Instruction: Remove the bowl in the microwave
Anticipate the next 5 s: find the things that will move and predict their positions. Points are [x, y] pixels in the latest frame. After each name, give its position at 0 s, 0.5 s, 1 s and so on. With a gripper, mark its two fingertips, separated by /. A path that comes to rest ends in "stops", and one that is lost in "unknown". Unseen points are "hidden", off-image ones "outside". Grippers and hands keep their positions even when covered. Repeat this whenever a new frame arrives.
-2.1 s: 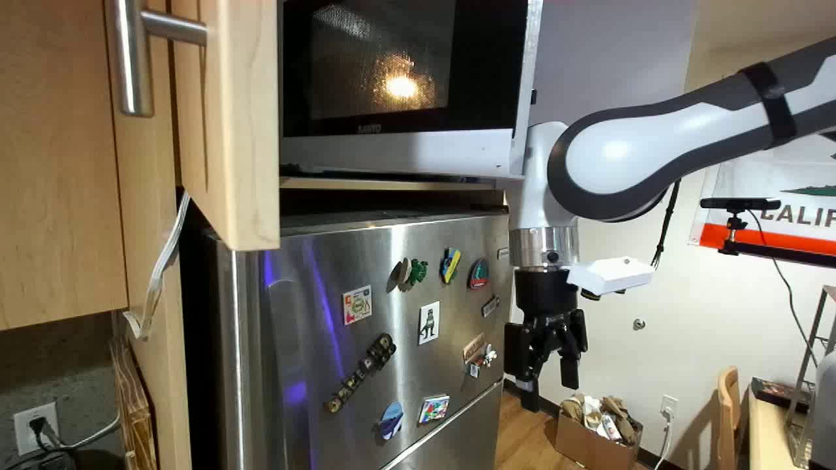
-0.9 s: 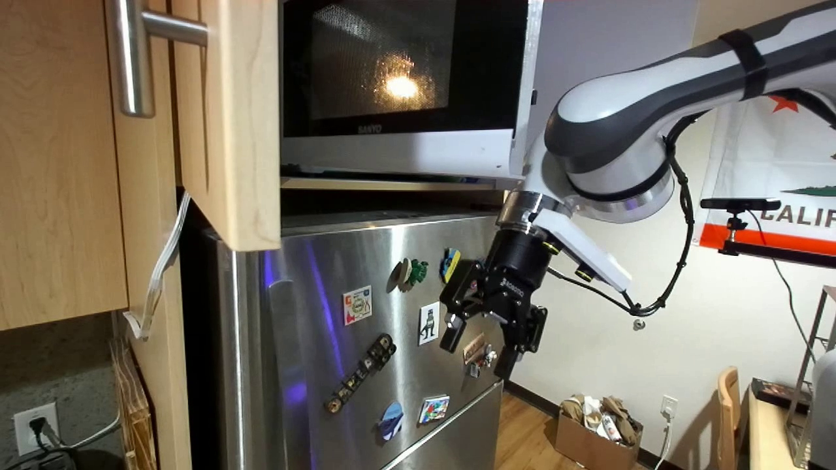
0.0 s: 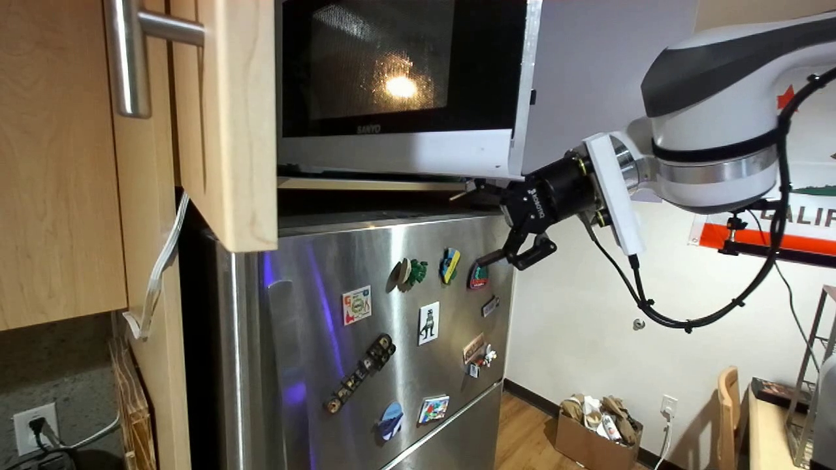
black two-finger gripper: [452, 200]/[478, 262] [457, 188]/[478, 249] [481, 140]/[486, 208] [494, 82]/[486, 151] [492, 79]/[483, 148] [489, 76]/[478, 143] [479, 68]/[464, 131] [465, 69]/[451, 128] [463, 64]/[449, 121] [461, 58]/[447, 114] [442, 66]/[431, 119]

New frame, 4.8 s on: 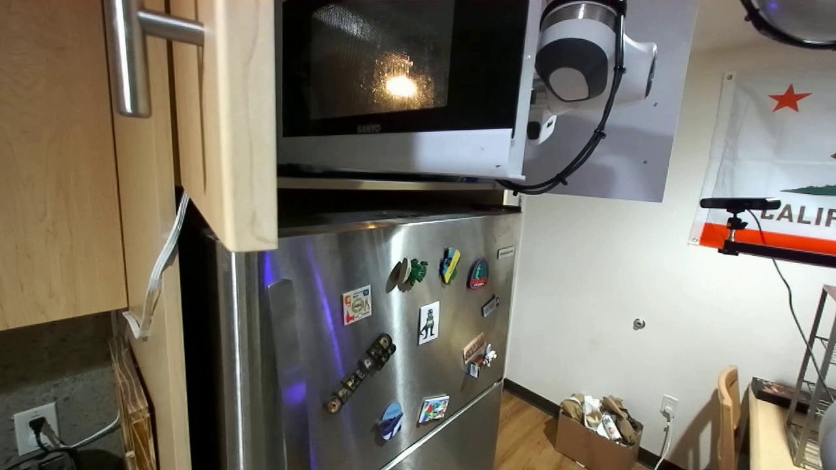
black two-finger gripper: [448, 61]/[435, 115] [432, 72]/[425, 125] [417, 83]/[415, 134] [405, 79]/[405, 130] [396, 78]/[396, 128] [400, 90]/[405, 138] [406, 104]/[417, 150] [411, 109]/[428, 148] [411, 120]/[431, 154] [413, 100]/[434, 134] [400, 85]/[422, 119]

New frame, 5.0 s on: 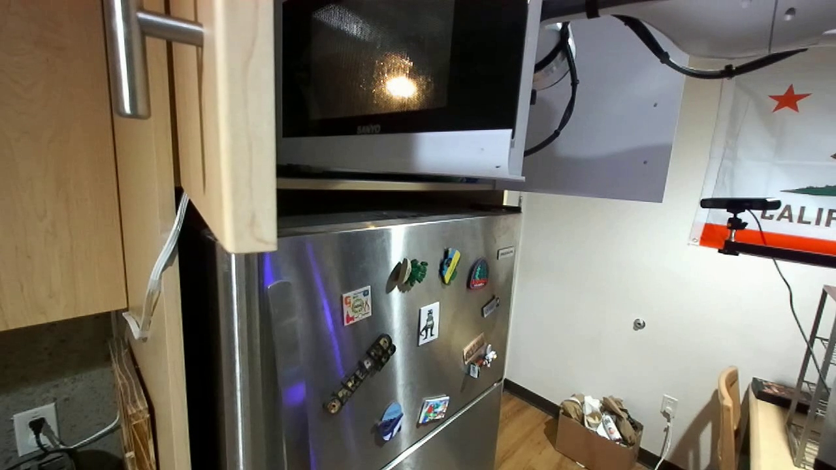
black two-finger gripper: [400, 85]/[422, 119] [383, 71]/[405, 105] [370, 64]/[392, 98] [357, 61]/[380, 95] [350, 62]/[372, 95] [344, 66]/[367, 97] [347, 74]/[361, 92] [352, 80]/[357, 85] [355, 78]/[359, 82] [361, 75]/[365, 79] [376, 74]/[380, 78]

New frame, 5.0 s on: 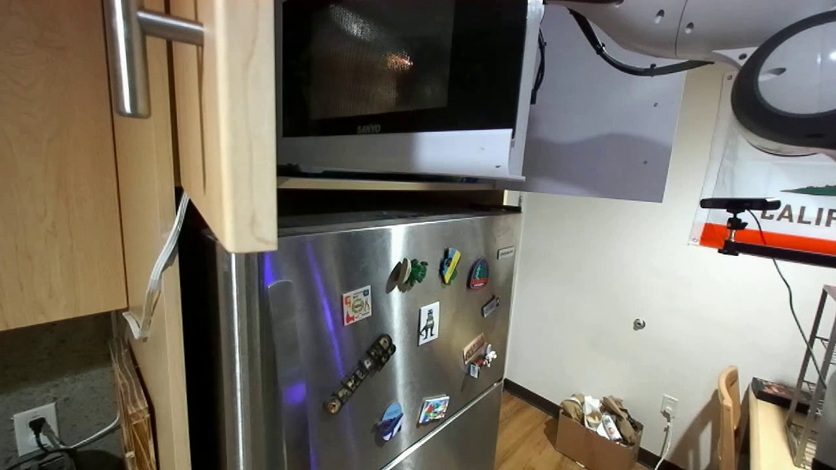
clear plastic bowl: hidden hidden hidden [411, 163] [421, 170] [433, 180] [443, 194] [449, 205] [441, 197] [433, 190] [424, 195]
black two-finger gripper: [376, 74]/[380, 78] [402, 96]/[406, 100] [427, 123]/[431, 126] [452, 150]/[456, 153] [469, 163]/[473, 166] [484, 173]/[488, 176] [492, 187]/[497, 189] [497, 197]/[502, 199] [486, 192]/[491, 193] [475, 186]/[480, 187] [465, 191]/[470, 192]

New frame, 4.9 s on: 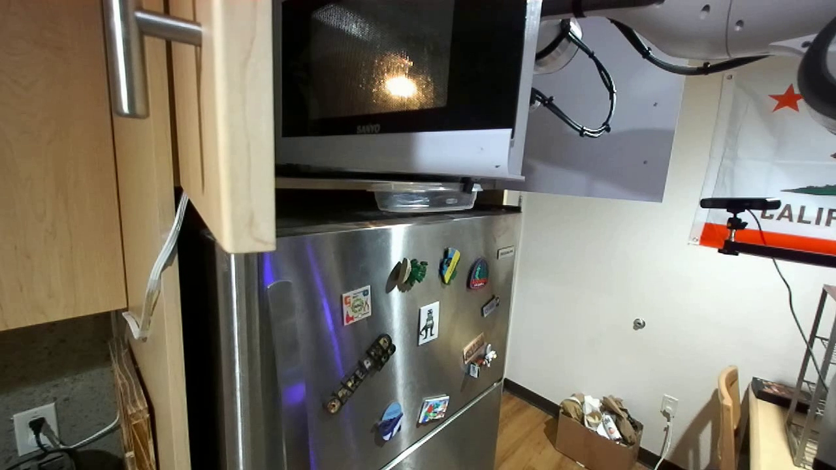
black two-finger gripper: [465, 191]/[470, 192] [464, 192]/[469, 193] [458, 193]/[468, 196] [442, 192]/[471, 198] [432, 190]/[474, 197] [428, 187]/[475, 194] [427, 185]/[475, 191] [437, 175]/[486, 181] [462, 161]/[510, 168] [474, 157]/[523, 165] [480, 164]/[530, 171]

